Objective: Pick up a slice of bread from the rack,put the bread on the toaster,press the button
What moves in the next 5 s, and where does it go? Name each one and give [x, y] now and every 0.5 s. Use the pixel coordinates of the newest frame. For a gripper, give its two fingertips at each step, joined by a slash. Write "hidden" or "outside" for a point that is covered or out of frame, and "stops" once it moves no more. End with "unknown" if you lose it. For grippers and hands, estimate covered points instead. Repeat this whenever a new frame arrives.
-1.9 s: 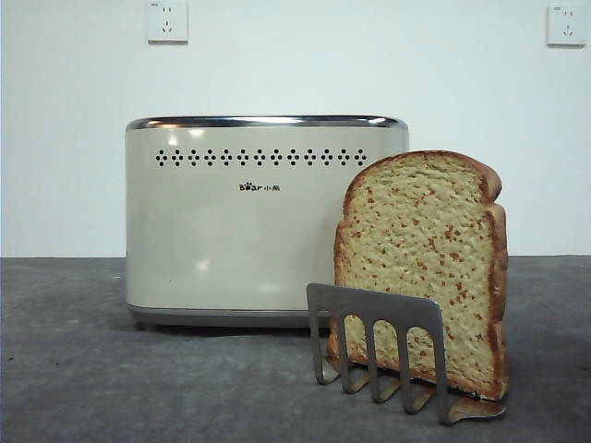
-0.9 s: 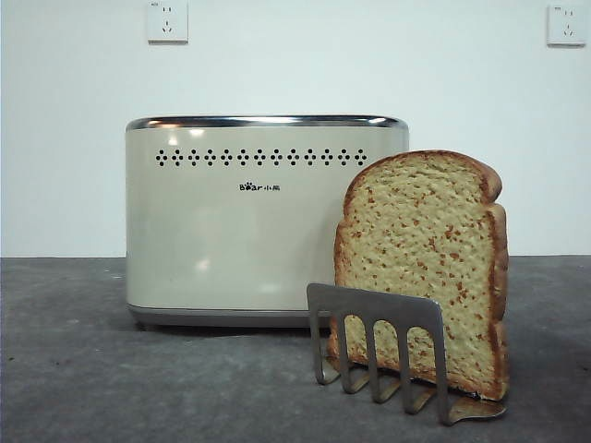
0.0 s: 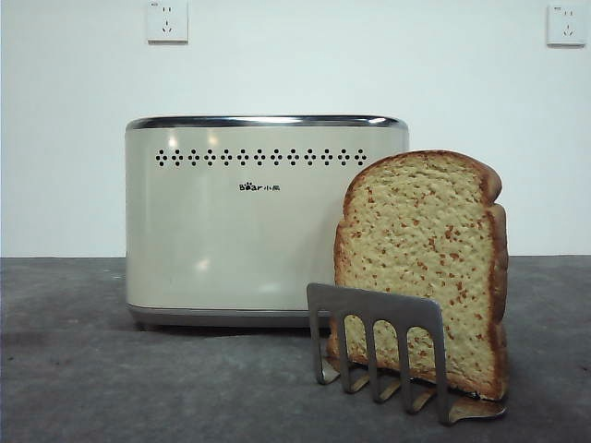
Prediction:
slice of bread: [421, 271] [421, 271] [421, 271] [421, 271] [421, 271] [421, 271] [421, 271] [421, 271] [420, 271] [415, 270] [413, 172]
left gripper: outside outside outside outside [420, 6]/[425, 0] [446, 61]/[451, 38] [467, 64]/[469, 51] [476, 135]/[474, 126] [430, 191]/[435, 179] [414, 208]/[417, 198] [405, 115]/[408, 111]

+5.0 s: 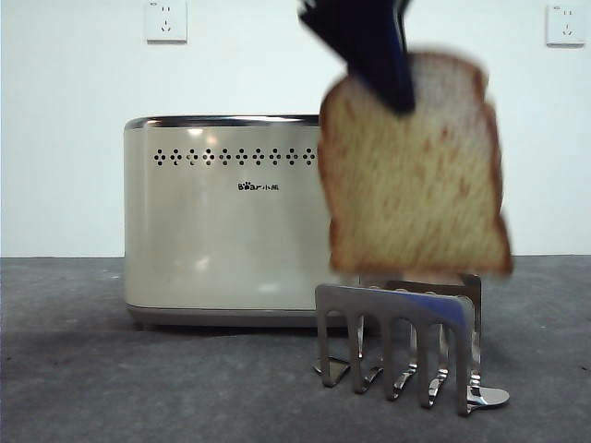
slice of bread: [413, 168] [266, 14] [250, 1] [250, 9] [260, 49] [265, 87] [265, 132] [259, 152] [259, 152] [259, 152] [259, 158]
gray toaster lever: hidden [418, 185] [418, 185] [418, 185] [418, 185] [418, 185] [419, 187] [419, 193] [419, 193] [419, 193] [419, 200]
left gripper: [404, 111]/[407, 107] outside outside outside outside [269, 52]/[270, 54] [267, 72]/[268, 74] [256, 29]/[258, 34] outside outside outside
right gripper: outside outside outside outside outside outside outside outside outside [477, 91]/[480, 96] [432, 164]/[435, 168]

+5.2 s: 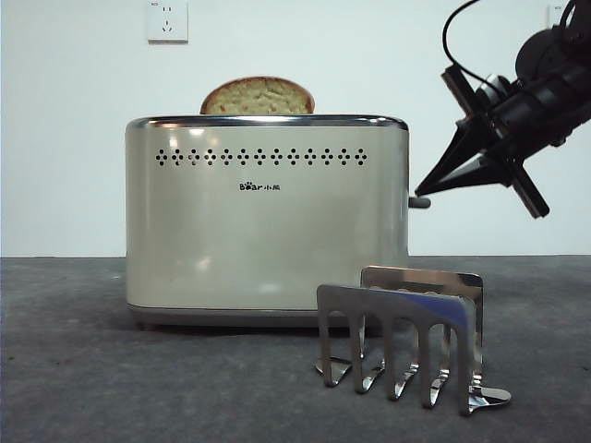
slice of bread: [260, 160] [260, 174] [255, 142] [255, 142] [256, 149] [257, 173] [258, 194] [258, 197] [258, 197] [256, 168] [255, 145]
gray toaster lever: [419, 202] [419, 214] [419, 185] [419, 185] [420, 192] [419, 216] [418, 239] [418, 243] [418, 242] [419, 212] [419, 187]
right gripper: [416, 191]/[418, 195] [416, 205]/[419, 208] [437, 235]/[441, 238] [420, 153]/[423, 157] [414, 179]/[416, 183] [413, 205]/[416, 209] [411, 228]/[414, 231] [409, 232]/[411, 235] [408, 231]/[411, 235] [418, 183]/[421, 187] [427, 144]/[429, 148]

